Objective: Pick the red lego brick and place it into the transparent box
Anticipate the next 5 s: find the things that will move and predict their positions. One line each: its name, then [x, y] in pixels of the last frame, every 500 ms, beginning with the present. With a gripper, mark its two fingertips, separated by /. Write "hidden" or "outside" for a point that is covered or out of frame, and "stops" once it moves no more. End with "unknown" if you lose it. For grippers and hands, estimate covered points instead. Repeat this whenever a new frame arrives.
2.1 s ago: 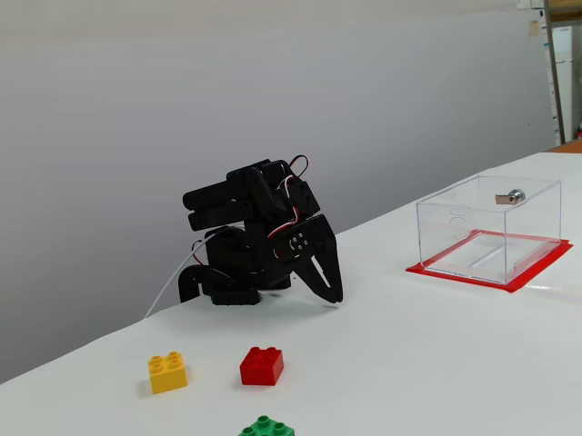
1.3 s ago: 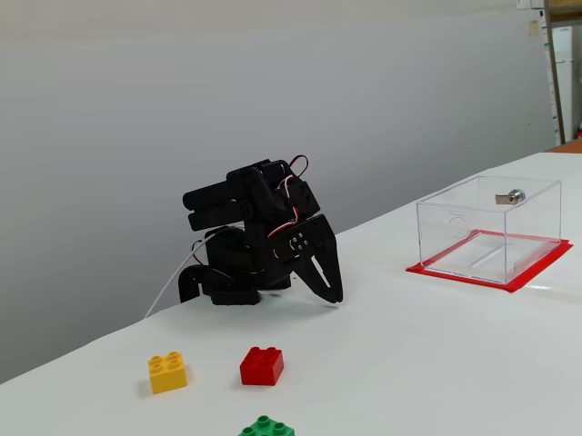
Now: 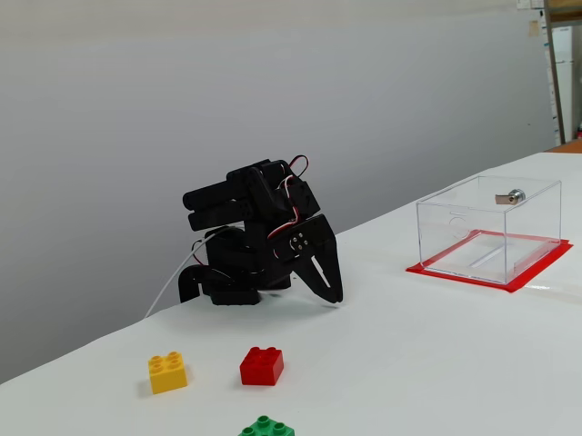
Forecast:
gripper: [335, 300]/[335, 300] [340, 284]/[340, 284] [333, 264]/[333, 264] [305, 290]/[305, 290] [291, 318]/[291, 318] [272, 328]/[272, 328] [262, 335]/[262, 335] [266, 337]/[223, 342] [284, 340]/[239, 347] [278, 355]/[233, 360] [280, 364]/[235, 370]

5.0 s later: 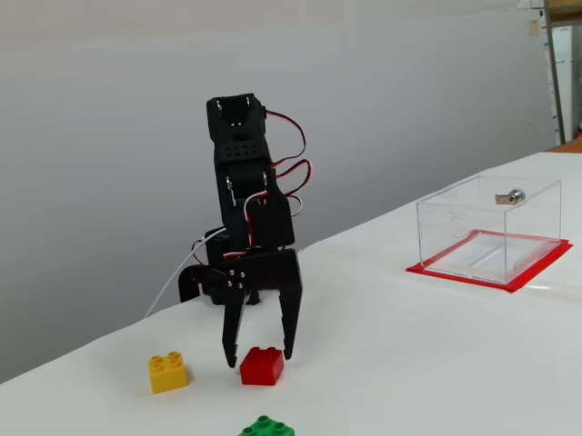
red lego brick: [262, 366] [261, 366] [264, 367] [261, 345] [283, 286] [349, 222] [416, 158] [446, 136] [453, 140] [473, 157] [486, 170]
gripper: [280, 364]/[235, 370] [278, 365]/[234, 370] [278, 366]/[252, 369] [276, 355]/[249, 359] [280, 277]/[251, 283] [332, 200]/[304, 208] [423, 169]/[411, 175] [442, 147]/[444, 150] [438, 150]/[445, 153] [451, 169]/[461, 171] [464, 180]/[474, 183]

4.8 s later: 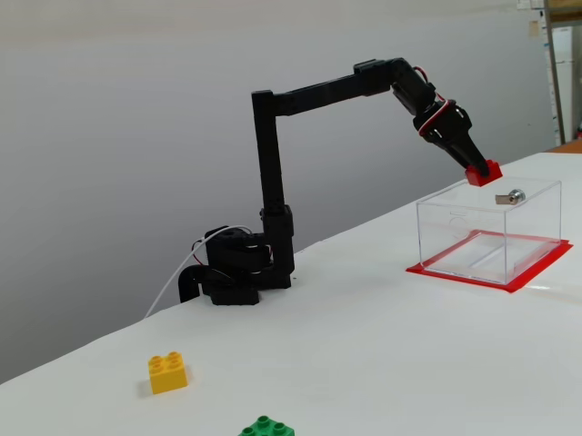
red lego brick: [484, 173] [489, 166] [486, 196] [482, 226] [480, 243] stops
gripper: [461, 179]/[471, 182] [464, 173]/[475, 175] [464, 173]/[476, 176] [463, 172]/[488, 178] [463, 172]/[466, 172] [468, 153]/[468, 153] [453, 99]/[453, 99] [405, 94]/[405, 94] [362, 149]/[362, 149] [354, 193]/[354, 193] [358, 263]/[358, 263]

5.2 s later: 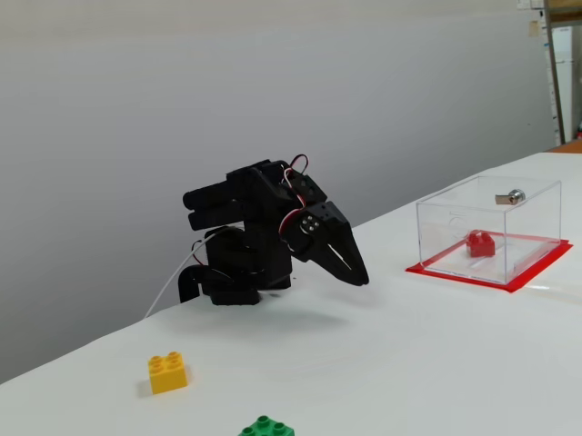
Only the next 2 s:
gripper: [364, 282]/[364, 282] [366, 293]/[366, 293] [338, 299]/[338, 299] stops

